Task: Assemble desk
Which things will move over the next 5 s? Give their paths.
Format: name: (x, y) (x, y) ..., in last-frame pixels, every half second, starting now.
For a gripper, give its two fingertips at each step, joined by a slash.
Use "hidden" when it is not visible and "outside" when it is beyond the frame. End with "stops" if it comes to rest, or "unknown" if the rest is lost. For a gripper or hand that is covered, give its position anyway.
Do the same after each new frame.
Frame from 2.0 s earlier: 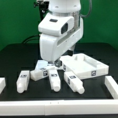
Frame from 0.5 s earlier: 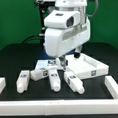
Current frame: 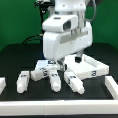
white desk leg: (74, 82) (74, 82) (74, 82) (74, 82) (73, 77) (65, 61) (50, 55) (39, 54) (29, 56) (20, 58) (9, 67)
gripper: (64, 67)/(75, 60) (65, 78)/(80, 73) (67, 85)/(83, 79) (71, 86)/(80, 83) (71, 78)/(78, 76) (66, 65)/(74, 63) (49, 59)/(57, 57) (38, 57)/(45, 56) (18, 59)/(26, 58) (16, 61)/(23, 60) (5, 68)/(12, 68)

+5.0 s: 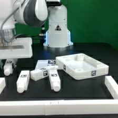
white desk leg: (44, 73) (44, 73) (44, 73) (44, 73) (44, 73) (44, 73) (44, 73) (44, 73) (42, 71) (35, 64) (31, 65)
gripper: (5, 68)/(12, 68) (4, 68)/(13, 68) (9, 61)/(25, 61) (21, 63)/(37, 64) (28, 65)/(43, 67) (28, 68)/(42, 70) (29, 70)/(41, 74) (30, 71)/(41, 75) (33, 72)/(38, 74) (28, 65)/(35, 66) (26, 66)/(33, 66)

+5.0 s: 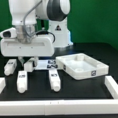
white desk leg: (31, 65) (22, 65) (25, 66) stops
white desk leg: (55, 80) (55, 80) (55, 80) (55, 80) (55, 80) (55, 80) (55, 80) (55, 80) (55, 80) (50, 74) (43, 65)
gripper: (26, 66)/(33, 66) (18, 67)/(24, 67) (21, 68)/(27, 68) (20, 67)/(32, 66) (29, 61)/(46, 59) (35, 61)/(53, 59) (34, 70)/(52, 67) (43, 75)/(61, 72) (43, 79)/(60, 77) (44, 76)/(51, 75) (38, 64)/(45, 63)

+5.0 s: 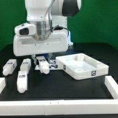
white desk top: (82, 66) (82, 66) (82, 66) (82, 66) (82, 66) (82, 66) (82, 66) (82, 66) (82, 66) (82, 65) (86, 60)
gripper: (38, 64)/(45, 63) (38, 64)/(45, 63) (37, 63)/(43, 63) (37, 65)/(44, 64) (37, 63)/(49, 62) (48, 58)/(64, 56) (51, 60)/(66, 57) (59, 69)/(73, 67) (56, 70)/(68, 68) (64, 66)/(65, 66) (66, 58)/(67, 58)

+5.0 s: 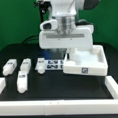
white desk leg: (22, 81) (22, 81) (20, 81) (19, 81) (18, 81) stops
white desk top: (86, 60) (80, 61) (68, 68) (60, 75) (73, 81) (78, 83) (86, 87) (86, 87) (84, 87) (76, 89) (77, 90)
gripper: (66, 58)/(67, 58) (65, 54)/(66, 55) (66, 55)/(66, 55) (64, 62)/(64, 63) (76, 70)/(76, 71) (78, 72)/(78, 73) (80, 78)/(80, 78) (80, 78)/(80, 78) (80, 77)/(80, 78) (72, 78)/(72, 79) (76, 82)/(76, 82)

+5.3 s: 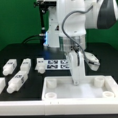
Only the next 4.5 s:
white desk leg: (41, 65) (41, 65) (41, 65) (41, 65) (41, 65) (41, 65) (41, 65) (41, 65) (58, 65) (70, 65)
gripper: (75, 82)/(75, 82) (70, 70)/(73, 75) (69, 68)/(75, 73) (57, 63)/(70, 65) (47, 64)/(64, 62) (39, 64)/(56, 62) (34, 66)/(50, 65) (34, 68)/(46, 67) (58, 67)/(65, 67) (69, 67)/(74, 66)

